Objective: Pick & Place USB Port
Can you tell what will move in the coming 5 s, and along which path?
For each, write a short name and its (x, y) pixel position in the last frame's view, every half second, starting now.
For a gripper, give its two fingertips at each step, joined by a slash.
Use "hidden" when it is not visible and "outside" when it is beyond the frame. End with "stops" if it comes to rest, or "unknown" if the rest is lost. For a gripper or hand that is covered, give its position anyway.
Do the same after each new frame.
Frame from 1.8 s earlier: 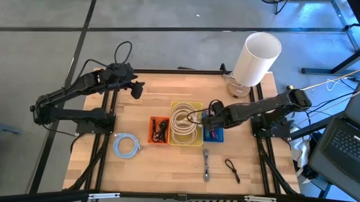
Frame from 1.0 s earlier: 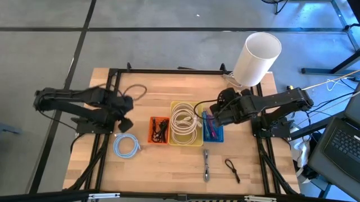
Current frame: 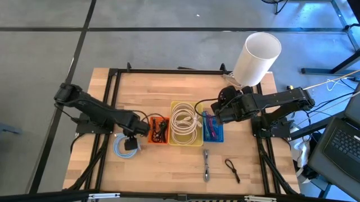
light blue coiled cable: (126, 145) (126, 145) (129, 147) (150, 135) (173, 114) (184, 111) (185, 116) stops
robot's left gripper: (131, 133)/(132, 142) (131, 134)/(130, 141) (129, 136)/(129, 137) (148, 124)/(148, 125) (174, 99)/(175, 100) (183, 105)/(183, 106) (186, 110)/(186, 111) (185, 108)/(186, 112) (178, 102)/(179, 109) (170, 93)/(172, 101) (162, 86)/(165, 92)
robot's right gripper: (222, 96)/(229, 93) (222, 97)/(229, 93) (222, 97)/(229, 93) (222, 97)/(229, 94) (231, 92)/(237, 89) (239, 87)/(246, 85) (240, 85)/(246, 83) (240, 85)/(246, 83) (239, 95)/(244, 92) (239, 140)/(244, 138) (236, 164)/(242, 162)

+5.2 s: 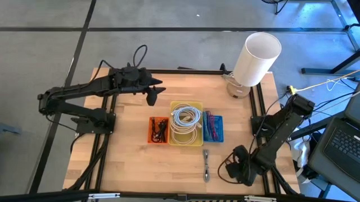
black USB cable: (233, 170) (233, 170) (233, 168) (235, 159) (227, 122) (213, 106) (199, 97) (197, 94) (194, 92) (193, 91) (190, 91)
robot's left gripper: (163, 83)/(166, 89) (164, 79)/(167, 86) (163, 78)/(166, 84) (164, 77)/(167, 84) (167, 71)/(170, 77) (182, 73)/(182, 79) (196, 84)/(193, 90) (196, 88)/(193, 95) (197, 84)/(194, 90) (195, 87)/(195, 88) (194, 86)/(194, 86)
robot's right gripper: (235, 168)/(241, 165) (233, 171)/(238, 169) (234, 170)/(237, 169) (238, 157)/(239, 157) (225, 122)/(226, 121) (205, 102)/(205, 101) (197, 99)/(198, 97) (195, 94)/(196, 93) (192, 93)/(192, 92) (192, 93)/(192, 92) (213, 92)/(217, 82)

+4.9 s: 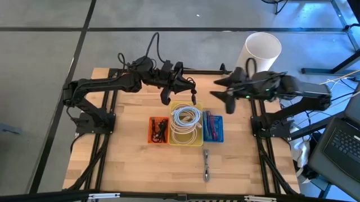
black USB cable: (192, 91) (173, 94) (164, 107) (158, 123) (158, 128) stops
robot's left gripper: (194, 86)/(194, 87) (178, 90)/(178, 90) (167, 107)/(167, 107) (157, 119)/(157, 119) (160, 121)/(160, 121) (162, 124)/(163, 124) (160, 121)/(164, 123) (148, 86)/(154, 87) (138, 55)/(143, 58) (139, 45)/(144, 48) (145, 47)/(149, 50)
robot's right gripper: (208, 92)/(212, 83) (231, 90)/(237, 83) (233, 89)/(238, 82) (236, 84)/(242, 77) (236, 84)/(242, 77) (235, 85)/(241, 78) (235, 85)/(241, 78) (229, 104)/(234, 100) (203, 145)/(208, 144) (202, 163)/(209, 162) (205, 165)/(212, 164)

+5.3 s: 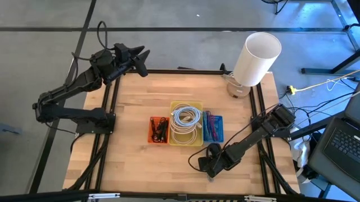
grey USB cable: (209, 166) (209, 165) (209, 160) (211, 147) (213, 134) (214, 126) stops
robot's left gripper: (145, 47)/(150, 50) (145, 47)/(149, 50) (145, 47)/(149, 50) (146, 48)/(151, 52) (149, 53)/(153, 57) stops
robot's right gripper: (207, 164)/(212, 163) (210, 163)/(210, 163) (209, 154)/(210, 154) (213, 130)/(214, 130) (217, 122)/(218, 122) (214, 124)/(215, 124) (213, 121)/(213, 121) (211, 123)/(212, 122) (210, 119)/(218, 118) (202, 105)/(209, 101) (193, 103)/(196, 97)

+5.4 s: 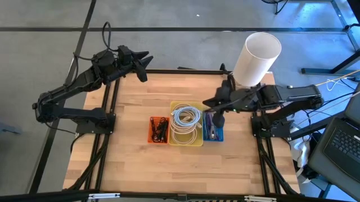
robot's left gripper: (149, 52)/(153, 56) (149, 52)/(153, 56) (149, 52)/(153, 56) (149, 52)/(153, 56) (149, 52)/(153, 56) (149, 52)/(153, 56) (156, 82)/(157, 87) (142, 98)/(142, 103) (141, 105)/(141, 110) (144, 109)/(143, 114) (144, 109)/(143, 114)
robot's right gripper: (202, 101)/(203, 101) (212, 113)/(212, 113) (221, 116)/(221, 116) (227, 114)/(227, 114) stops

